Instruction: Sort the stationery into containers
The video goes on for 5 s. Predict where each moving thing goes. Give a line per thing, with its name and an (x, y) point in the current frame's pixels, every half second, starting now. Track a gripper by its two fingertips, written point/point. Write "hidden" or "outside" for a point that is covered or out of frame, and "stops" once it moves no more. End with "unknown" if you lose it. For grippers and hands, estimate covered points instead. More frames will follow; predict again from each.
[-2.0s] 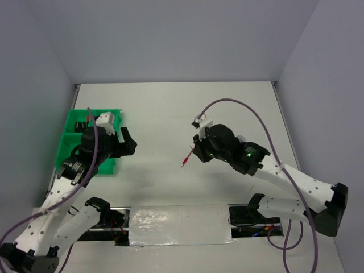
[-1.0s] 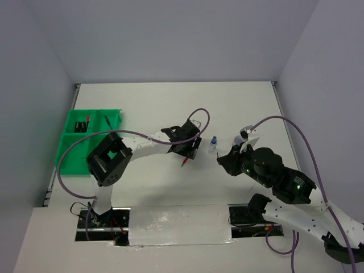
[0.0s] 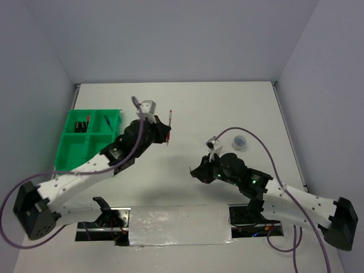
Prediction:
red pen: (169, 128) (168, 133) (161, 137) (160, 140) (161, 143) (163, 145) (164, 147) (161, 151) (160, 152) (155, 149) (152, 144)
clear and red pen cap: (190, 170) (169, 167) (166, 162) (166, 164) (165, 163) (166, 161) (166, 161) (166, 163) (166, 164) (163, 161) (161, 158)
robot's left gripper: (169, 127)/(169, 127) (168, 132)/(168, 132) (160, 138)/(160, 138) (160, 140)/(160, 140) (161, 143)/(161, 143) (163, 144)/(163, 144) (164, 148)/(164, 148) (162, 151)/(162, 151) (162, 153)/(162, 153) (155, 150)/(155, 150) (152, 143)/(152, 143)
robot's right gripper: (191, 172)/(192, 171) (169, 167)/(170, 166) (167, 162)/(168, 161) (167, 163)/(167, 162) (166, 162)/(166, 160) (167, 160)/(167, 159) (166, 159)/(167, 158) (166, 161)/(167, 159) (166, 162)/(166, 161) (164, 160)/(165, 159) (161, 155)/(162, 154)

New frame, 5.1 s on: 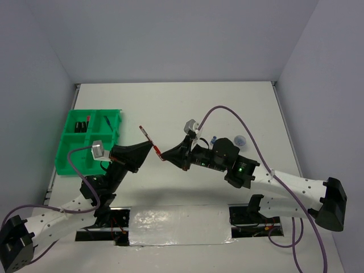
red pen: (151, 143) (157, 146) (155, 148) (156, 142) (161, 143) (160, 142) (161, 141) (161, 144) (161, 144) (160, 144) (143, 130)
robot's left gripper: (152, 142)/(152, 142) (155, 144)/(155, 144) (153, 147)/(153, 147) (154, 140)/(154, 140) (160, 141)/(160, 141) (160, 141)/(160, 141) (161, 140)/(161, 140) (161, 145)/(161, 145) (161, 145)/(161, 145) (161, 145)/(161, 145) (159, 147)/(159, 147)
robot's right gripper: (161, 155)/(162, 154) (159, 143)/(159, 143) (165, 140)/(165, 140) (165, 174)/(172, 160) (162, 167)/(167, 158) (163, 157)/(163, 157) (163, 156)/(164, 155) (164, 159)/(165, 158) (164, 159)/(165, 157) (164, 159)/(165, 157) (158, 162)/(163, 143)

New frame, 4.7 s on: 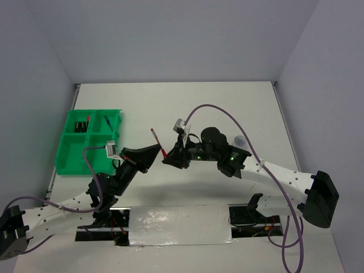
red pen: (159, 144) (136, 123) hidden hidden hidden hidden hidden (105, 125) stops
clear and red pen cap: (166, 157) hidden hidden hidden hidden hidden hidden (107, 130) stops
robot's left gripper: (160, 146)/(160, 146) (153, 144)/(153, 144) (109, 97)/(109, 97) (103, 98)/(103, 98) (107, 112)/(107, 112) (107, 115)/(107, 115) (101, 117)/(110, 115) (96, 117)/(111, 112) (85, 96)/(104, 86) (159, 119)/(179, 121) (199, 133)/(216, 141)
robot's right gripper: (162, 160)/(164, 157) (160, 163)/(165, 144) (179, 161)/(187, 140) (180, 167)/(188, 147) (181, 168)/(188, 148) (181, 168)/(189, 148) (182, 169)/(189, 148) (181, 169)/(189, 148) (185, 162)/(195, 143) (217, 134)/(236, 130) (239, 135)/(259, 133)

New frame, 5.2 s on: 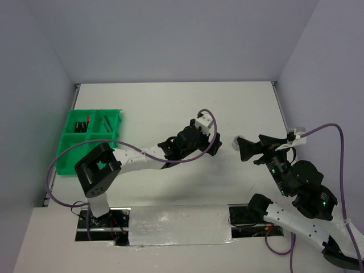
small clear bottle with blue cap: hidden hidden (213, 145) hidden hidden hidden hidden hidden hidden hidden (71, 154)
robot's left gripper: (205, 133)/(221, 142) (214, 135)/(223, 141) (214, 136)/(218, 138) (163, 106)/(169, 107) (61, 119)/(65, 114) (61, 142)/(64, 137) (66, 149)/(68, 144) (62, 152)/(66, 140) (56, 142)/(64, 123) (123, 101)/(142, 93) (218, 121)/(234, 130)
robot's right gripper: (237, 136)/(258, 133) (232, 137)/(253, 133) (232, 138)/(253, 133) (230, 140)/(250, 134) (219, 144)/(238, 136) (216, 145)/(235, 136) (211, 145)/(230, 136) (211, 145)/(230, 136) (209, 146)/(228, 137) (227, 135)/(247, 132) (256, 133)/(276, 137)

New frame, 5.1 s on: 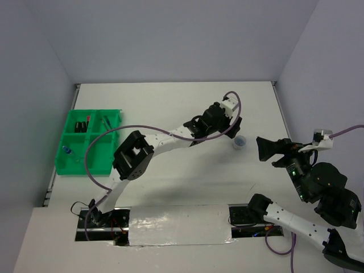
round clear plastic jar: (239, 143) (239, 143) hidden hidden hidden hidden hidden hidden (99, 156) stops
robot's left gripper: (225, 118)/(239, 129) (236, 133)/(248, 145) (236, 139)/(245, 147) (208, 133)/(220, 139) (106, 138)/(118, 128) (92, 149)/(103, 137) (92, 150)/(101, 139) (90, 152)/(104, 137) (98, 124)/(118, 114) (64, 146)/(89, 137) (43, 165)/(70, 157)
robot's right gripper: (256, 135)/(277, 138) (253, 139)/(275, 138) (252, 140)/(273, 137) (245, 141)/(267, 137) (215, 140)/(236, 133) (202, 140)/(221, 131) (199, 140)/(218, 130) (198, 141)/(216, 131) (219, 133)/(240, 126) (260, 137)/(283, 134) (273, 148)/(296, 146)

